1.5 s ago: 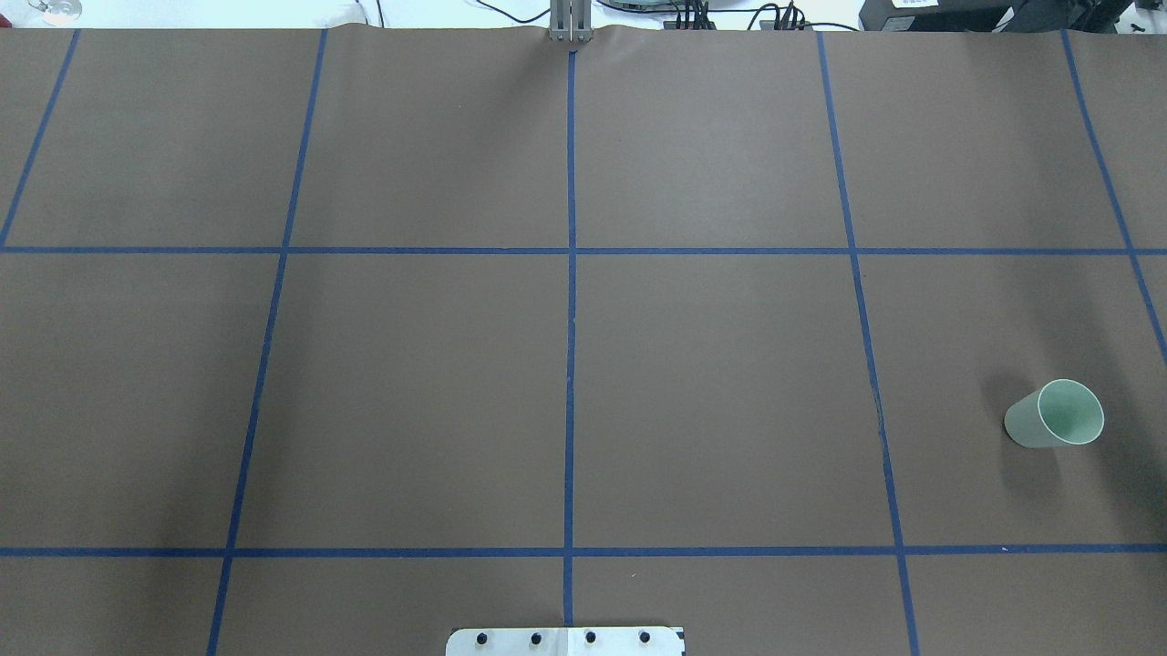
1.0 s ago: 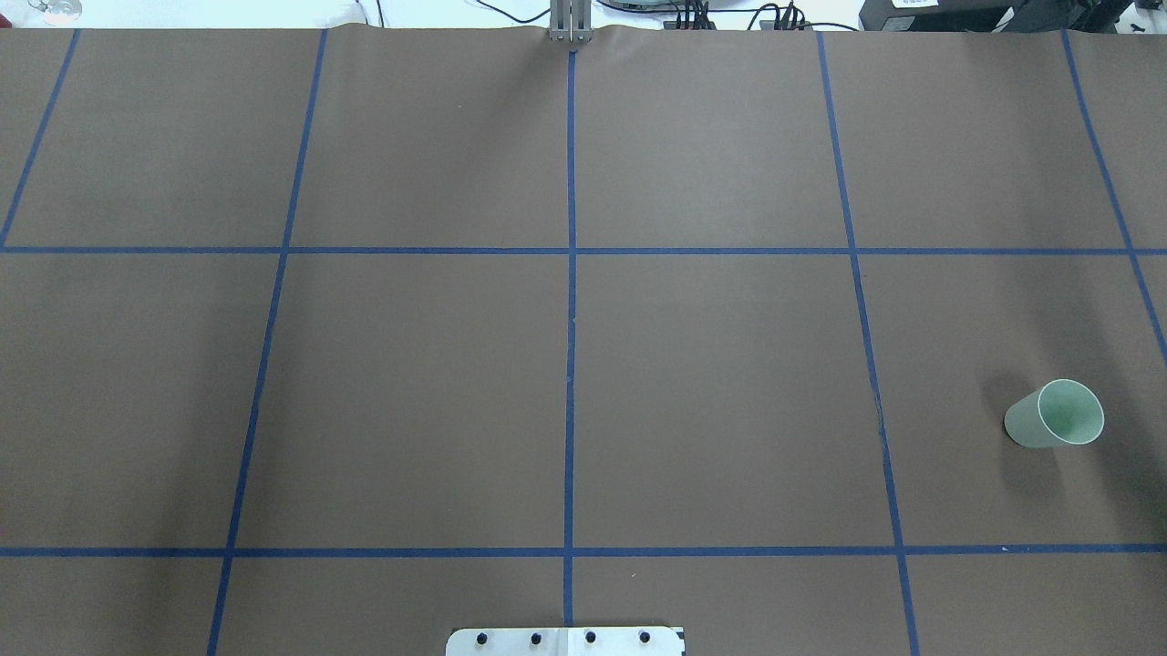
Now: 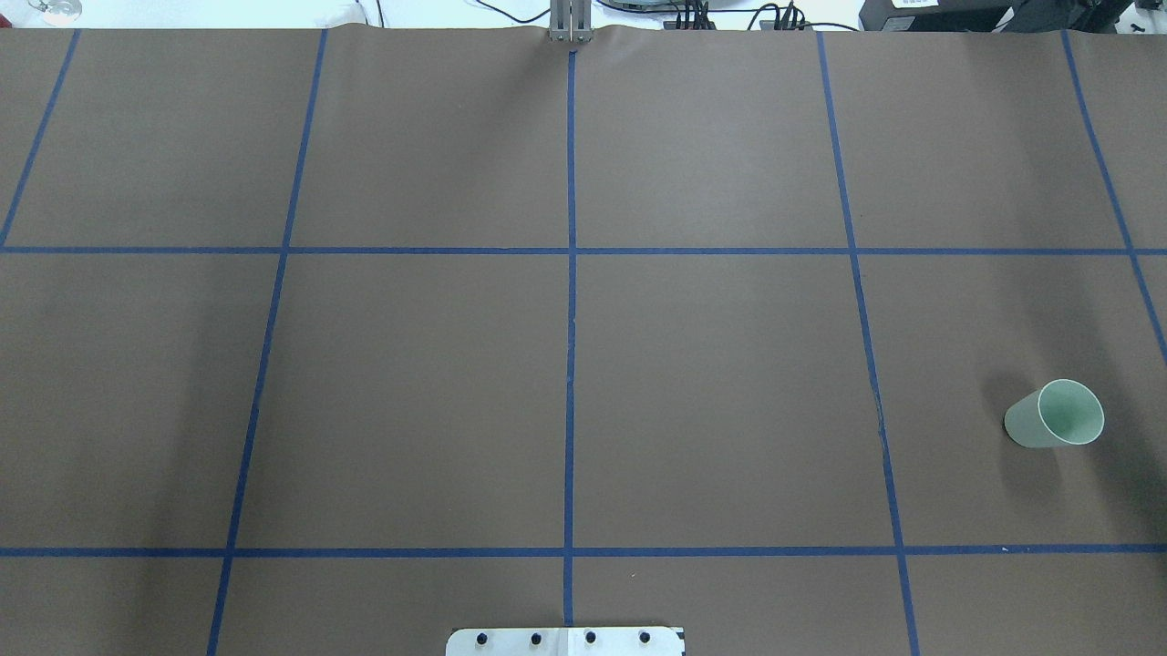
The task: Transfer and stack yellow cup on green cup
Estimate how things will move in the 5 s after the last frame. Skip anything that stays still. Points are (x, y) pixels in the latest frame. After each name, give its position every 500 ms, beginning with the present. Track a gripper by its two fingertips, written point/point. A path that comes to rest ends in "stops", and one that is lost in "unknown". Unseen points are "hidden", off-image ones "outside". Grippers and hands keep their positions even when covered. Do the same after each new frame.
robot's right gripper: outside outside (1143, 254)/outside (1133, 274)/outside (1148, 296)/outside (1155, 304)/outside (1162, 312)/outside (1163, 314)/outside (1157, 312)/outside (1131, 288)/outside (1112, 295)/outside

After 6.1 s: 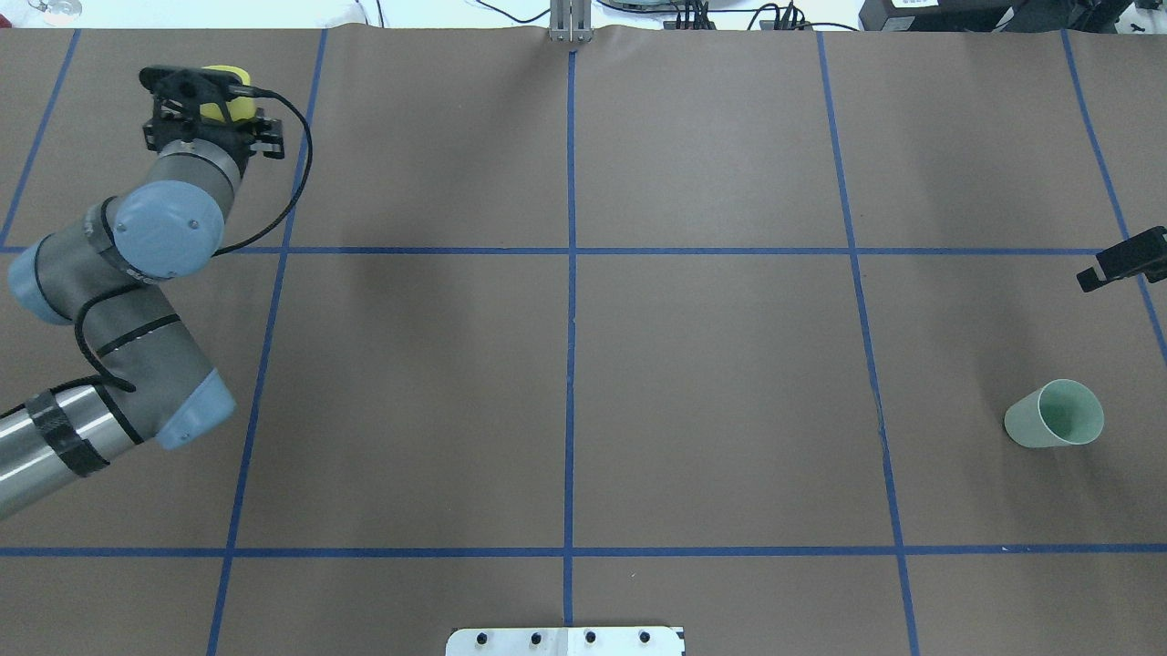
yellow cup: (224, 95) (371, 131) (535, 202) (600, 246) (627, 281) (615, 299) (617, 306) (620, 320) (625, 333) (631, 338) (640, 335)
robot's left gripper: (230, 115)/(284, 121) (413, 151)/(463, 165) (538, 216)/(587, 235) (608, 258)/(644, 300) (637, 274)/(655, 328) (629, 286)/(639, 340) (632, 291)/(642, 347) (639, 306)/(648, 361) (642, 329)/(655, 383) (651, 326)/(664, 382) (656, 325)/(669, 381)
robot's right gripper: (1084, 284)/(1145, 276) (1051, 261)/(1114, 261) (956, 252)/(1018, 263) (823, 248)/(887, 270) (736, 268)/(802, 296) (714, 282)/(781, 311) (684, 304)/(752, 329) (659, 301)/(728, 326) (651, 303)/(720, 328) (651, 312)/(720, 336) (641, 333)/(709, 358)

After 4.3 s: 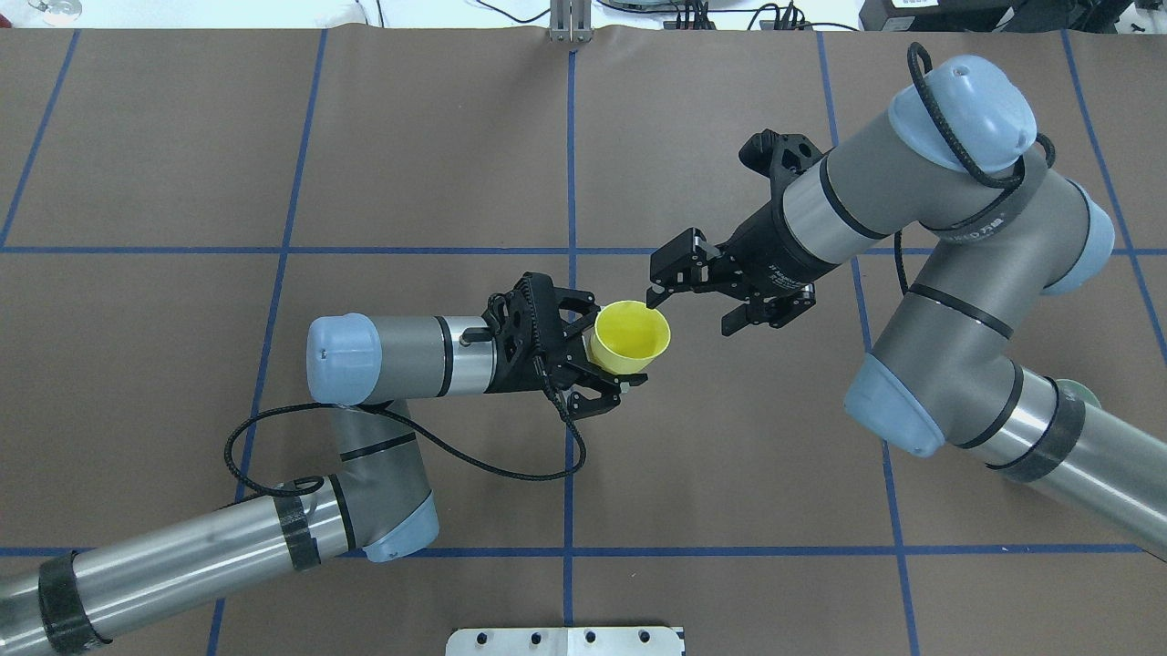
yellow cup: (627, 339) (636, 336) (640, 335) (639, 335) (638, 335) (644, 337) (647, 325) (792, 296) (955, 299) (1086, 379) (1110, 400)
robot's left gripper: (647, 328)/(660, 383) (654, 325)/(667, 381) (657, 326)/(670, 382) (659, 326)/(672, 383) (659, 326)/(672, 383) (662, 316)/(679, 387) (653, 314)/(672, 393) (637, 307)/(658, 384) (559, 276)/(584, 342) (524, 261)/(553, 322) (524, 263)/(552, 323)
robot's right gripper: (652, 305)/(721, 330) (644, 324)/(714, 349) (642, 340)/(702, 362) (648, 351)/(684, 364) (659, 357)/(668, 360) (662, 356)/(666, 357) (678, 337)/(681, 338) (801, 288)/(804, 290) (978, 318)/(981, 320) (1117, 397)/(1120, 398) (1143, 418)/(1146, 419)

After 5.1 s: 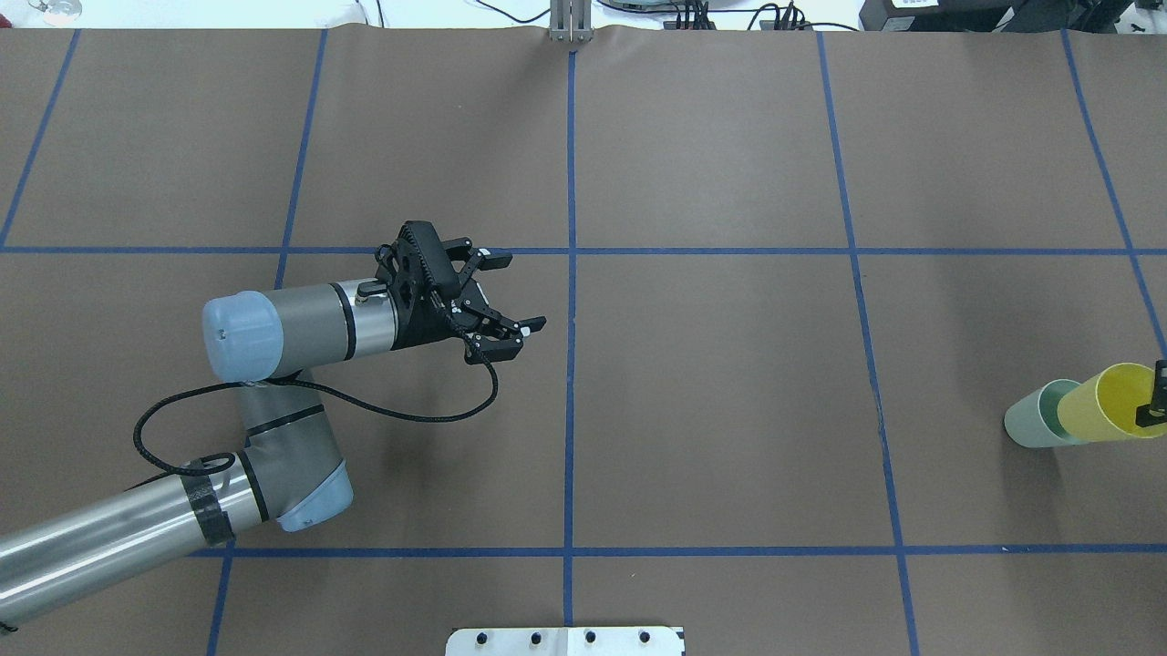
yellow cup: (1112, 403) (1107, 399) (1102, 396) (1105, 397) (1101, 396) (1082, 404) (1067, 412) stops
robot's left gripper: (524, 263)/(553, 324) (524, 266)/(553, 327) (525, 269)/(553, 329) (526, 270)/(554, 331) (527, 270)/(555, 331) (527, 269)/(555, 330) (519, 267)/(548, 326) (396, 231)/(431, 278) (258, 159)/(304, 195) (89, 170)/(141, 185) outside
robot's right gripper: (1143, 419)/(1146, 420) (1138, 417)/(1141, 418) (1130, 411)/(1134, 412) (1133, 412)/(1137, 414) (1131, 412)/(1134, 413) (1126, 409)/(1131, 411) (1098, 388)/(1160, 411) (1110, 347)/outside (1148, 319)/outside (1158, 287)/outside outside

